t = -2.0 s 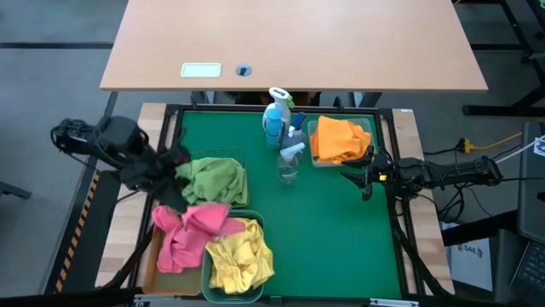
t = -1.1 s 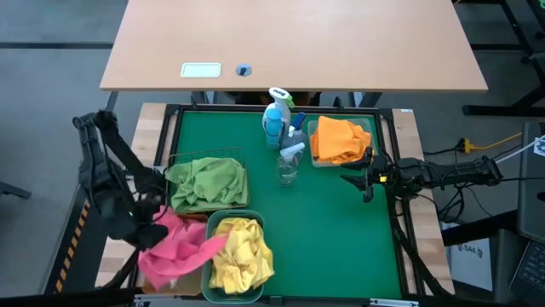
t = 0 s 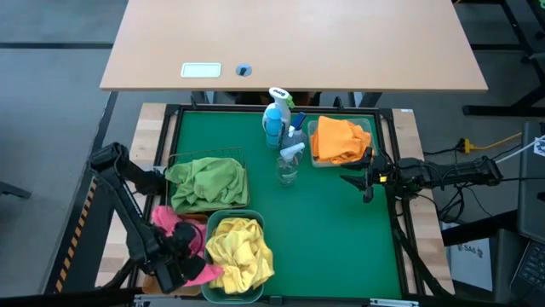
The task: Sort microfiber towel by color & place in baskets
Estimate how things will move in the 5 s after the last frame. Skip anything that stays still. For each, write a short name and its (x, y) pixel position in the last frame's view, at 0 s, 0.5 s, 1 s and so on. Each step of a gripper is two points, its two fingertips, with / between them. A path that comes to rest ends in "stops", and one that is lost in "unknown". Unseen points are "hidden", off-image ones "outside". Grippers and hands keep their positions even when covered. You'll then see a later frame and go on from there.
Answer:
robot's left gripper: (186, 254)/(186, 254) (178, 257)/(180, 258) (174, 262)/(178, 266) (189, 274)/(193, 279) (193, 279)/(197, 284) (181, 255)/(186, 259) (175, 247)/(180, 252) (169, 252)/(174, 257) (173, 263)/(177, 268) (189, 251)/(192, 256) (205, 235)/(208, 241)

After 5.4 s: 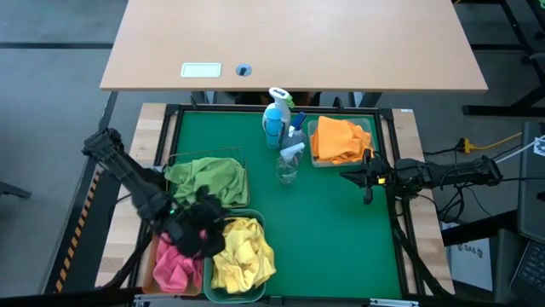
robot's left gripper: (232, 214)/(234, 221) (229, 165)/(230, 173) (208, 152)/(208, 160) (198, 147)/(199, 154) (202, 153)/(203, 160) (210, 151)/(211, 157) (213, 153)/(214, 159) (216, 161)/(216, 168) stops

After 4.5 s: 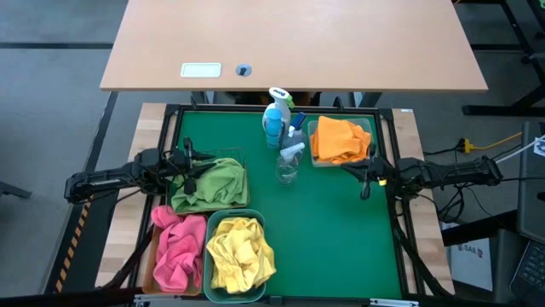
robot's right gripper: (341, 166)/(341, 166) (340, 169)/(340, 168) (337, 177)/(337, 176) (338, 167)/(338, 167) (342, 166)/(342, 166) stops

